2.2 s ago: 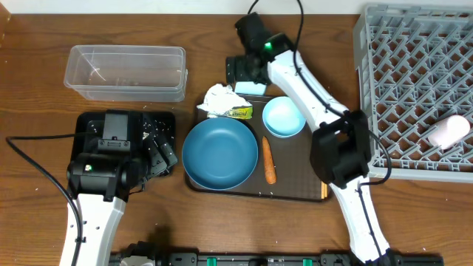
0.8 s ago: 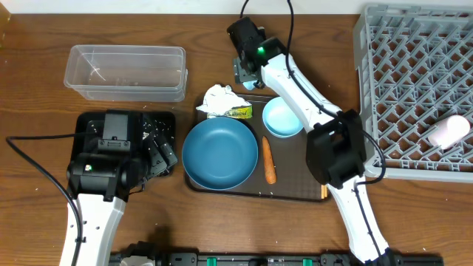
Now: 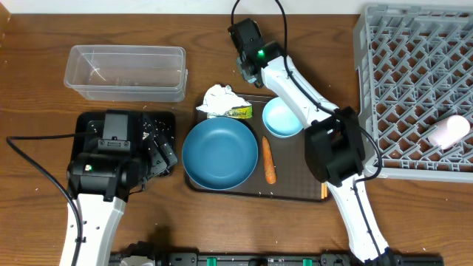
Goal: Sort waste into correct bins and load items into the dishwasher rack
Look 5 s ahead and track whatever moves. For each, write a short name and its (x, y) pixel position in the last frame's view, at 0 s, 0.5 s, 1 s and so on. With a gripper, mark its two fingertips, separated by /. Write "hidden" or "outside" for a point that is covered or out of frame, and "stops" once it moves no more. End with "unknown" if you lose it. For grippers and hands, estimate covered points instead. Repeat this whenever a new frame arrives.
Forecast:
light blue cup: (253, 74) hidden hidden (259, 64) (259, 68) (256, 67) (254, 66) hidden hidden (462, 53) hidden
robot's right gripper: (251, 65)/(273, 56) (266, 65)/(269, 64) (269, 54)/(269, 54) (259, 48)/(280, 39) (259, 72)/(275, 56) (259, 66)/(273, 49) (264, 52)/(269, 46) (270, 50)/(270, 49) (393, 4)/(394, 4) (467, 60)/(468, 61) outside

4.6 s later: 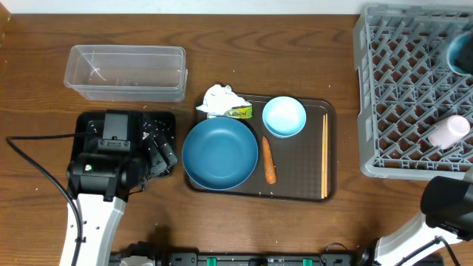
light blue cup: (462, 53) hidden hidden hidden hidden (467, 94) (466, 95) (460, 101) (457, 104) stops
robot's right gripper: outside outside outside (457, 78)/outside (427, 36)/(454, 41) outside outside outside (457, 80)/outside (447, 77)/outside (448, 81)/(466, 88)

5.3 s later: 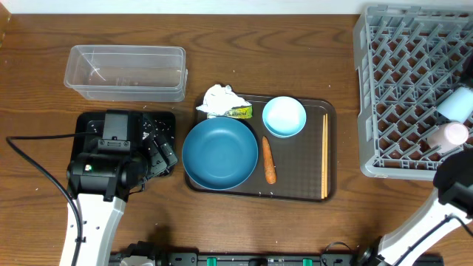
robot's right gripper: (463, 78)/(469, 81) outside outside outside outside (467, 98)/(467, 98) (446, 47)/(450, 48) (286, 71)/(322, 67) (247, 105)/(274, 102) (253, 107)/(273, 106) (265, 119)/(268, 119)

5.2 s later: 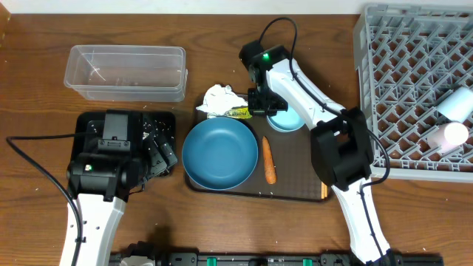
light blue bowl: (286, 112) (321, 69) (407, 28) (413, 24) (414, 32) (431, 47) (433, 58) (434, 63) hidden (434, 63) (434, 63)
robot's right gripper: (266, 115)/(266, 115) (293, 61)/(293, 61) (407, 12)/(407, 12) (396, 17)/(396, 17) (411, 29)/(411, 29) (419, 50)/(421, 54) outside (405, 31)/(424, 47) (285, 103)/(324, 108) (293, 135)/(327, 140) (301, 143)/(330, 149)

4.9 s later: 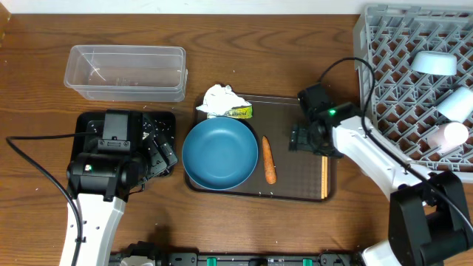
wooden chopstick: (323, 157) (323, 157) (323, 157) (323, 157) (318, 156) (313, 153) (338, 114) (389, 62) (393, 66) (376, 79) hidden
robot's right gripper: (297, 144)/(327, 150) (300, 146)/(329, 151) (299, 146)/(328, 151) (297, 148)/(324, 153) (296, 149)/(323, 153) (309, 149)/(310, 149) (324, 100)/(324, 100) (412, 47)/(412, 47) (395, 56)/(399, 57) (378, 68)/(394, 73) (312, 94)/(349, 101)

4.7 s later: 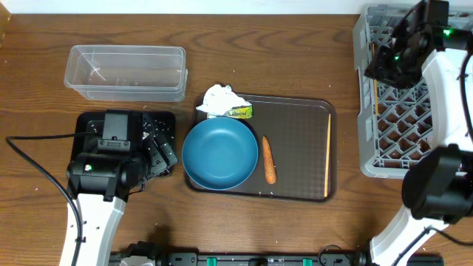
wooden chopstick: (327, 155) (327, 155) (327, 155) (327, 155) (327, 155) (327, 155) (327, 155) (323, 155) (316, 156) (323, 124) (376, 76)
robot's right gripper: (361, 74)/(376, 80) (296, 109)/(334, 112) (281, 133)/(316, 132) (287, 140)/(322, 138) (302, 146)/(336, 149) (302, 146)/(336, 149) (298, 138)/(332, 141) (296, 150)/(329, 154) (312, 148)/(318, 149) (312, 131)/(312, 131) (394, 57)/(394, 57)

